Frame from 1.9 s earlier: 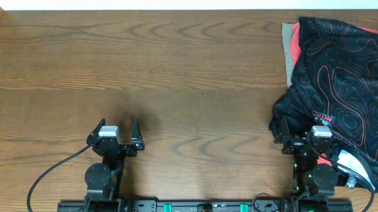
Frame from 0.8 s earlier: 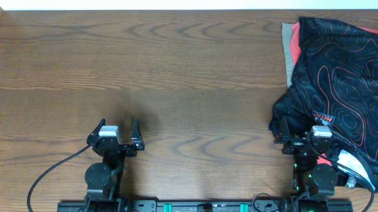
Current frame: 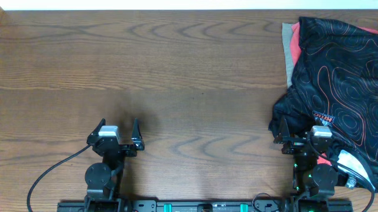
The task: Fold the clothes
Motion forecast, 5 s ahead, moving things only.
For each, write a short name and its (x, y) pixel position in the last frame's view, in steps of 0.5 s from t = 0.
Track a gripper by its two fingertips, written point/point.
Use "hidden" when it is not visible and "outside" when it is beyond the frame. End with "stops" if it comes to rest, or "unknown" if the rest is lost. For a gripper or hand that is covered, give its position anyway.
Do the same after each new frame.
black patterned jersey: (337, 97) (337, 97) (337, 97) (337, 97) (335, 97) (320, 102) (307, 107) (301, 111) (298, 112) stops
robot's left gripper: (105, 120)/(136, 120) (119, 131)/(147, 131) (120, 135)/(148, 132) (122, 135)/(149, 132) (122, 135)/(149, 132) (122, 132)/(149, 129) (125, 129)/(152, 124) (156, 135)/(180, 131) (190, 131)/(195, 130) (139, 82)/(139, 82) (138, 100)/(153, 93)
robot's right gripper: (283, 117)/(315, 119) (278, 123)/(309, 125) (277, 117)/(308, 121) (277, 121)/(302, 124) (286, 126)/(286, 126) (225, 107)/(225, 107) (190, 122)/(213, 111) (236, 111)/(263, 110) (247, 116)/(275, 118) (250, 119)/(279, 121) (250, 120)/(279, 121)

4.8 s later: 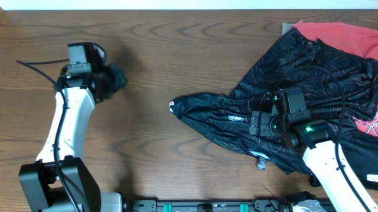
black patterned jersey: (297, 111) (297, 111) (297, 111) (242, 105) (190, 105) (190, 105) (185, 104) (181, 102) (181, 102) (181, 103) (177, 103)
robot's left gripper: (120, 79)/(123, 78) (165, 114)/(182, 110) (200, 121)/(201, 121) (137, 82)/(138, 82) (113, 106)/(134, 90) (147, 140)/(164, 132) (131, 118)/(132, 117) (102, 136)/(123, 116) (126, 148)/(147, 137) (141, 151)/(142, 151) (125, 140)/(126, 140)
robot's right gripper: (250, 119)/(279, 121) (250, 120)/(279, 122) (250, 120)/(280, 122) (251, 121)/(280, 123) (251, 121)/(280, 123) (253, 121)/(282, 123) (253, 121)/(282, 123) (249, 125)/(276, 128) (251, 127)/(276, 136) (253, 130)/(279, 139) (255, 131)/(280, 146)

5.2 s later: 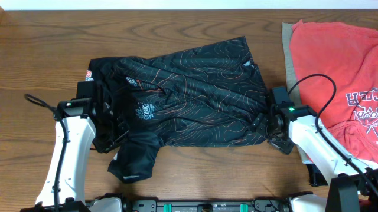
black patterned jersey: (177, 104) (177, 104) (177, 104) (177, 104) (178, 105) (180, 100) (185, 97) (190, 90) (203, 82) (187, 56) (180, 20)
robot's left gripper: (125, 141)/(125, 141) (125, 144)/(125, 144) (125, 144)/(125, 143) (125, 143)/(125, 143) (125, 144)/(125, 144) (124, 139)/(125, 138) (118, 126)/(118, 125) (82, 81)/(82, 81) (74, 58)/(75, 57) outside outside
robot's right gripper: (256, 131)/(278, 146) (257, 129)/(271, 140) (267, 126)/(276, 135) (269, 128)/(275, 135) (273, 141)/(273, 141) (292, 117)/(292, 117) (304, 110)/(304, 110) (336, 73)/(336, 73) (326, 48)/(326, 48) outside outside

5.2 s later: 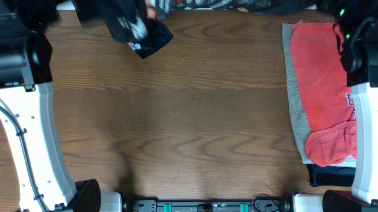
black patterned jersey: (177, 8) (191, 60) (193, 91) (189, 97) (187, 86) (186, 86) (185, 85) (186, 85) stops
robot's left gripper: outside (107, 93)/(108, 93) (112, 144)/(113, 143) (99, 149)/(99, 148) (93, 112)/(94, 112) (97, 95)/(112, 83) (118, 109)/(136, 101) (130, 121)/(150, 119) (139, 122)/(139, 122) (137, 97)/(139, 97) (145, 70)/(148, 70)
robot's right gripper: outside (309, 76)/(309, 76) (284, 138)/(284, 138) (285, 136)/(285, 136) (276, 98)/(276, 98) (267, 78)/(278, 82) (266, 103)/(276, 107) (266, 116)/(275, 120) stops

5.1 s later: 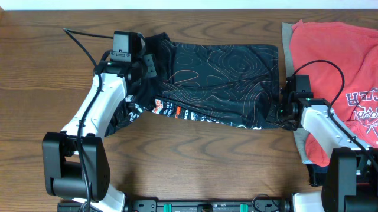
black patterned jersey: (187, 82) (186, 82) (186, 83) (183, 88) (181, 92) (181, 92) (182, 94) (183, 97) (182, 102) stops
robot's left gripper: (141, 68)/(157, 66) (111, 113)/(132, 108) (108, 127)/(118, 122) (88, 140)/(89, 140) (83, 142)/(85, 141) (83, 142)/(85, 141) (84, 142)/(86, 141) (85, 150)/(87, 149) (84, 150)/(87, 149) (86, 88)/(105, 80) (102, 53)/(121, 50)
robot's right gripper: (266, 116)/(276, 120) (266, 118)/(276, 122) (266, 120)/(276, 124) (266, 120)/(276, 124) (261, 111)/(272, 115) (257, 118)/(268, 122) (263, 122)/(269, 124) (271, 142)/(271, 142) (270, 144)/(273, 145) (257, 107)/(274, 112) (255, 106)/(272, 110)

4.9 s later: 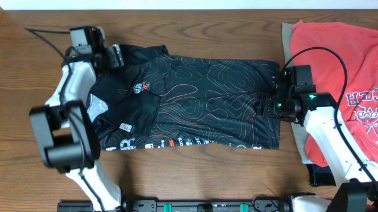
black patterned jersey: (181, 102) (181, 102) (181, 102) (181, 102) (181, 102) (181, 102) (181, 104) (179, 111) (177, 122) (177, 125) (176, 127)
robot's left gripper: (101, 58)/(121, 54) (111, 52)/(129, 50) (126, 52)/(127, 51) (122, 52)/(123, 52) (122, 58)/(123, 58) (122, 58)/(123, 58) (123, 64)/(124, 64) (115, 78)/(116, 78) (99, 105)/(100, 105) (101, 124)/(102, 124) (95, 132)/(97, 131)
robot's right gripper: (255, 106)/(272, 110) (254, 104)/(272, 108) (248, 99)/(266, 102) (250, 84)/(267, 86) (264, 51)/(281, 55) (268, 61)/(282, 65) (274, 67)/(274, 67) (282, 81)/(282, 81) (279, 100)/(279, 100) (268, 123)/(268, 123) (274, 132)/(282, 133)

